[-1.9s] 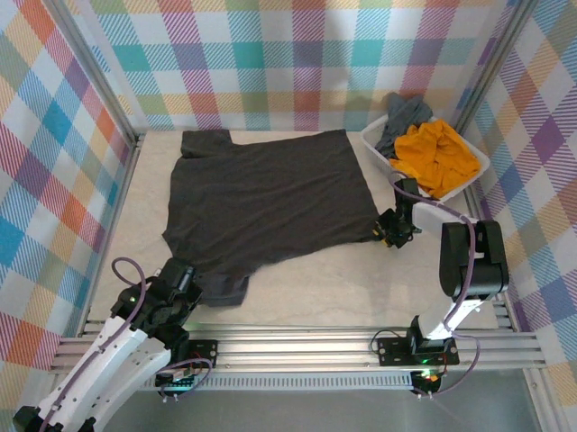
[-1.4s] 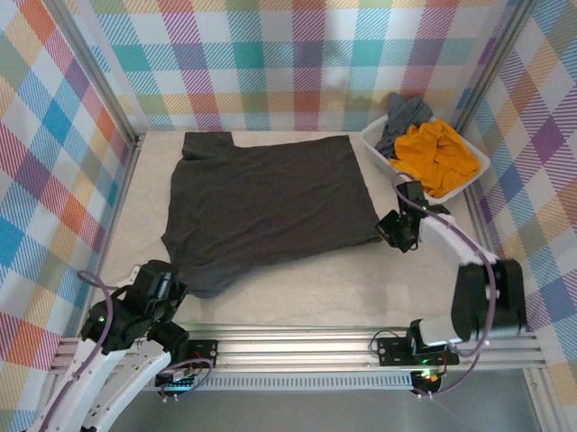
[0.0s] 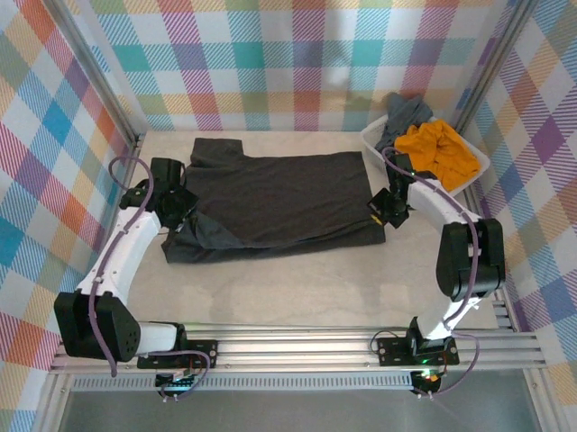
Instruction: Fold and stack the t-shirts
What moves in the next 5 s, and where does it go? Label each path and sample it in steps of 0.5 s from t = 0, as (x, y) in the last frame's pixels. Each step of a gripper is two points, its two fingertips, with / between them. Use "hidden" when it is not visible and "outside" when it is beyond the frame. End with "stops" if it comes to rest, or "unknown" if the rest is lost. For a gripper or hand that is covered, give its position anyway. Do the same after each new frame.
robot's left gripper: (188, 211)/(188, 211) (183, 203)/(183, 203) (186, 197)/(186, 197) (174, 206)/(186, 189) (192, 245)/(192, 245) (175, 266)/(175, 266) (183, 240)/(187, 232) (209, 245)/(213, 237) (211, 251)/(215, 243) (212, 248)/(216, 241) (210, 236)/(210, 235)
robot's right gripper: (377, 218)/(378, 218) (376, 216)/(376, 216) (375, 216)/(375, 216) (374, 209)/(385, 219) (365, 231)/(368, 233) (367, 237)/(371, 240) (365, 222)/(378, 230) (360, 213)/(374, 222) (360, 213)/(374, 222) (360, 213)/(374, 222) (356, 216)/(368, 225)

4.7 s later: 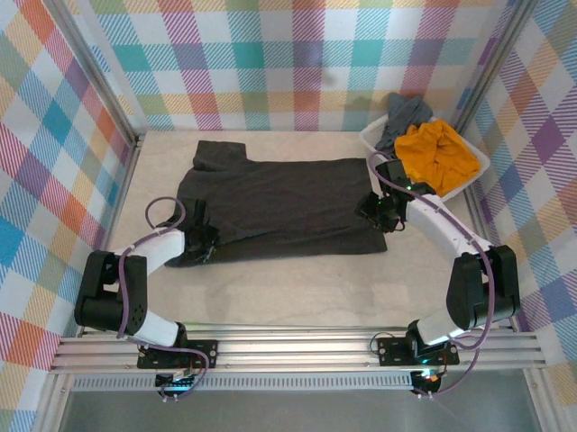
robot's left gripper: (213, 248)/(216, 243) (210, 229)/(210, 229) (230, 192)/(230, 192) (242, 207)/(242, 207) (223, 201)/(235, 194) (231, 213)/(235, 210) (249, 208)/(252, 206) (261, 209)/(263, 207) (239, 197)/(244, 194) (237, 209)/(243, 206) (244, 210)/(246, 209)
robot's right gripper: (360, 214)/(373, 223) (355, 214)/(367, 223) (350, 205)/(362, 214) (347, 205)/(359, 214) (346, 212)/(357, 221) stops

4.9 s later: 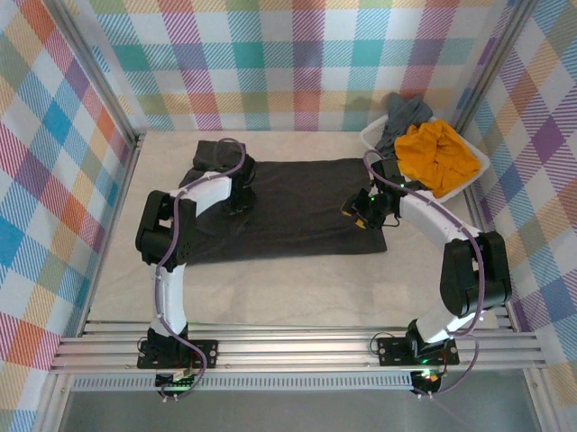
dark charcoal t-shirt: (274, 208) (274, 207) (274, 207) (274, 207) (274, 213) (273, 223) (273, 228) (272, 232) stops
robot's left gripper: (243, 210)/(247, 209) (249, 209)/(249, 209) (252, 205)/(252, 205) (206, 215)/(217, 209) (189, 248)/(191, 246) (187, 261)/(188, 258) (178, 288)/(179, 285) (166, 241)/(169, 233) (190, 165)/(196, 159) (195, 158)/(202, 151) (196, 159)/(203, 152)
robot's right gripper: (346, 212)/(355, 220) (346, 213)/(355, 221) (346, 214)/(355, 222) (358, 223)/(365, 231) (363, 233)/(369, 239) (365, 257)/(373, 264) (371, 272)/(380, 279) (367, 239)/(379, 249) (351, 181)/(364, 187) (366, 178)/(378, 185) (363, 179)/(372, 185)

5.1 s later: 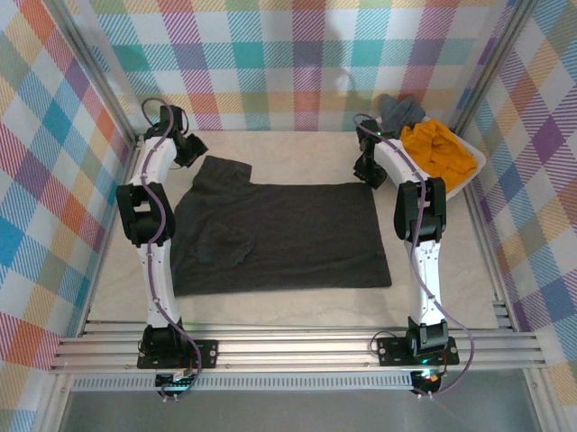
robot's left gripper: (197, 159)/(204, 152) (197, 158)/(204, 151) (198, 165)/(206, 158) (199, 162)/(207, 155) (199, 161)/(207, 154) (198, 142)/(207, 136) (196, 159)/(207, 151) (205, 161)/(210, 157) (212, 161)/(212, 161) (206, 141)/(206, 141) (198, 171)/(198, 171)
robot's right gripper: (363, 180)/(372, 185) (375, 174)/(384, 179) (354, 172)/(367, 179) (358, 179)/(370, 186) (365, 183)/(369, 185) (367, 184)/(367, 184) (360, 183)/(360, 183) (358, 184)/(359, 184) (362, 182)/(362, 182) (361, 175)/(361, 175) (365, 185)/(365, 185)

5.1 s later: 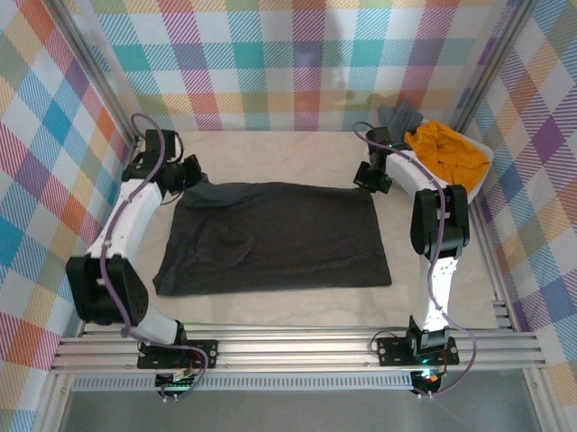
dark charcoal t-shirt: (273, 239) (273, 249) (273, 252) stops
robot's left gripper: (196, 175)/(196, 174) (180, 216)/(180, 216) (173, 243)/(173, 243) (170, 252)/(170, 251) (172, 259)/(172, 259) (177, 251)/(177, 251) (179, 255)/(179, 255) (183, 263)/(184, 262) (188, 263)/(188, 263) (206, 257)/(206, 257) (196, 268)/(196, 268)
robot's right gripper: (367, 187)/(367, 187) (374, 204)/(374, 204) (377, 218)/(378, 218) (381, 222)/(382, 222) (379, 231)/(379, 231) (381, 230)/(381, 230) (383, 228)/(383, 228) (378, 225)/(387, 229) (363, 234)/(371, 238) stops

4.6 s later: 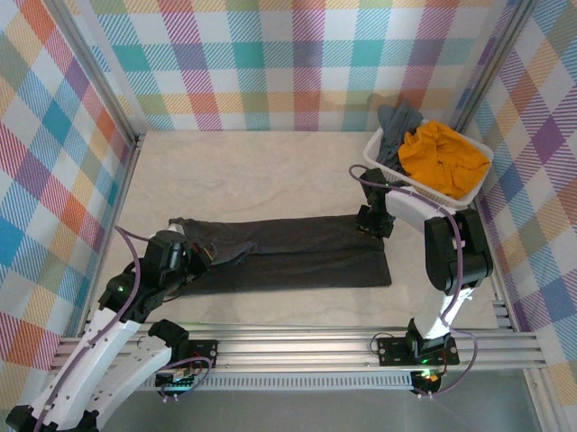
robot's left gripper: (207, 257)/(207, 257) (196, 275)/(196, 275) (197, 278)/(197, 277) (190, 279)/(190, 279) (184, 283)/(185, 282) (163, 241)/(175, 221) (169, 231)/(178, 217) (168, 232)/(168, 231) (152, 239)/(161, 226) (200, 256)/(211, 248) (205, 255)/(216, 248)
robot's right gripper: (364, 231)/(372, 234) (365, 232)/(373, 235) (365, 228)/(373, 232) (365, 227)/(373, 230) (353, 224)/(362, 227) (345, 225)/(354, 228) (354, 228)/(362, 231) (359, 231)/(365, 234) (358, 226)/(368, 230) (339, 207)/(351, 211) (335, 209)/(348, 213)

